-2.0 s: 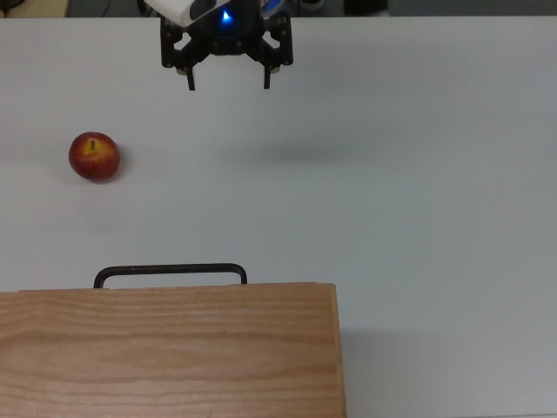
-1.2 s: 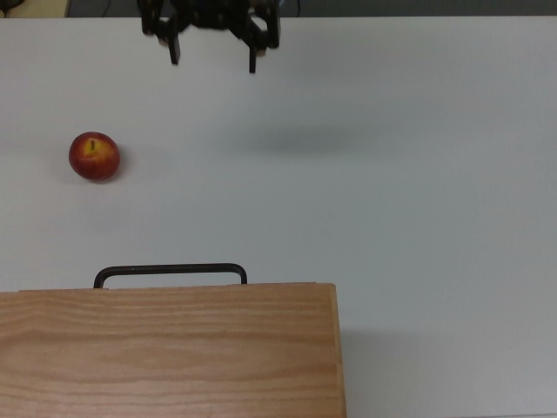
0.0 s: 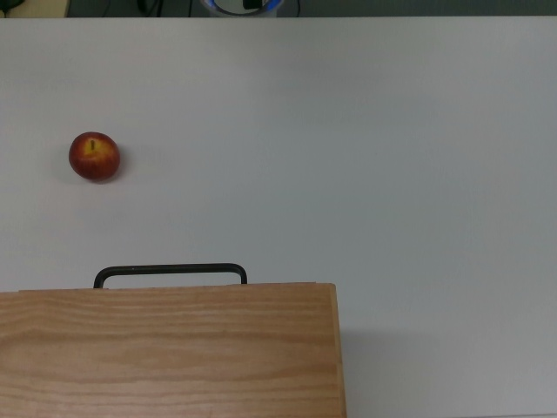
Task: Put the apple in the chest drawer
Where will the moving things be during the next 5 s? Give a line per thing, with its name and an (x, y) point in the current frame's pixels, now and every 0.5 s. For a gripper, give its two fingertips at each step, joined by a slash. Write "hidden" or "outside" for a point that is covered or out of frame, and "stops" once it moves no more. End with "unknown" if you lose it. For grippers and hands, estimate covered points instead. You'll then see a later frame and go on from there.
wooden drawer with black handle: (169, 381) (169, 381) (169, 381) (169, 381) (169, 381) (169, 379) (174, 352) (191, 274) (199, 219) (201, 201) (201, 200)
wooden chest: (167, 357) (167, 357) (167, 357) (167, 357) (167, 357) (167, 357) (169, 356) (178, 354) stops
gripper: outside/(253, 8) (251, 42)/(243, 50) (226, 141)/(212, 150) (209, 233)/(202, 255) (195, 270)/(192, 286) (193, 279)/(192, 283) (198, 249)/(198, 254) (221, 172)/(222, 179) (227, 119)/(230, 127) (226, 97)/(229, 105) (207, 46)/(224, 70)

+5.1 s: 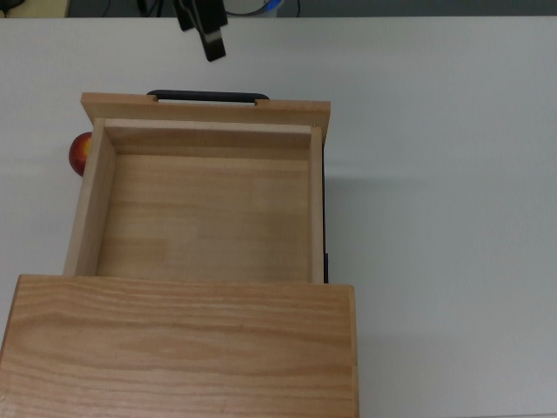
red apple: (95, 157) (95, 157) (95, 157) (95, 157) (95, 157) (98, 152) hidden hidden (56, 140) (34, 117) (74, 112)
gripper: (194, 33)/(217, 59) outside/(57, 28) (35, 26)/(8, 68) (69, 93)/(49, 139) (85, 124)/(72, 169) (98, 115)/(88, 159) (93, 125)/(86, 168) (96, 133)/(95, 172) (76, 134)/(74, 173) (25, 98)/(9, 134) (46, 78)/(31, 106)

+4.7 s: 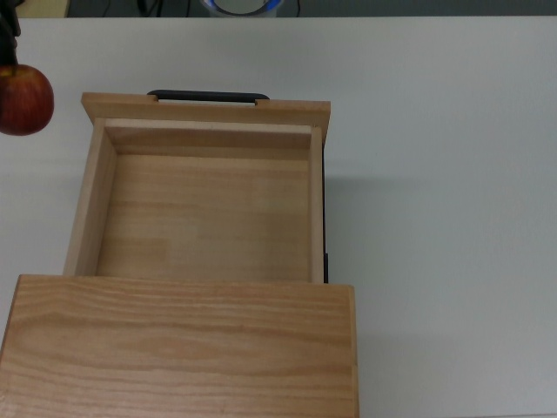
red apple: (17, 99) (116, 122) (166, 196) (195, 212) (206, 233) (203, 223) (199, 226) (197, 233) (197, 233) (197, 233) (194, 264)
wooden drawer with black handle: (201, 199) (201, 199) (201, 199) (201, 201) (201, 201) (201, 201) (201, 201) (201, 201) (201, 201) (201, 201) (199, 227)
gripper: (11, 81)/outside (97, 105)/(95, 132) (144, 181)/(159, 213) (176, 202)/(203, 236) (167, 197)/(196, 235) (161, 160)/(193, 194) (172, 21)/(230, 47) (170, 1)/(232, 11) (197, 38)/(219, 40) (217, 74)/(218, 74) (218, 122)/(219, 122)

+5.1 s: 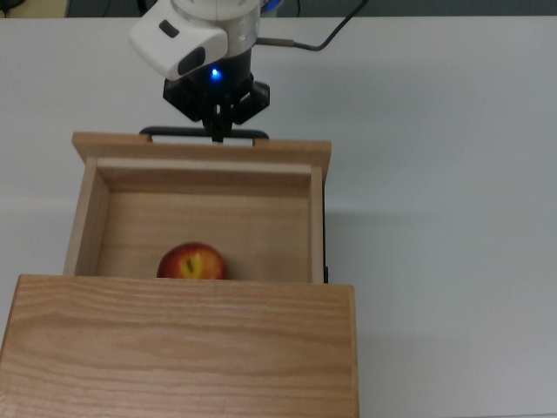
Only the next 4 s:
wooden drawer with black handle: (198, 238) (188, 332) (184, 374) stops
gripper: (218, 140)/(218, 140) (208, 252)/(208, 252) (197, 289)/(198, 289) (190, 225)/(191, 225) (214, 109)/(215, 109) (201, 88)/(234, 91) (184, 76)/(252, 83) (186, 76)/(255, 83) (191, 76)/(260, 82)

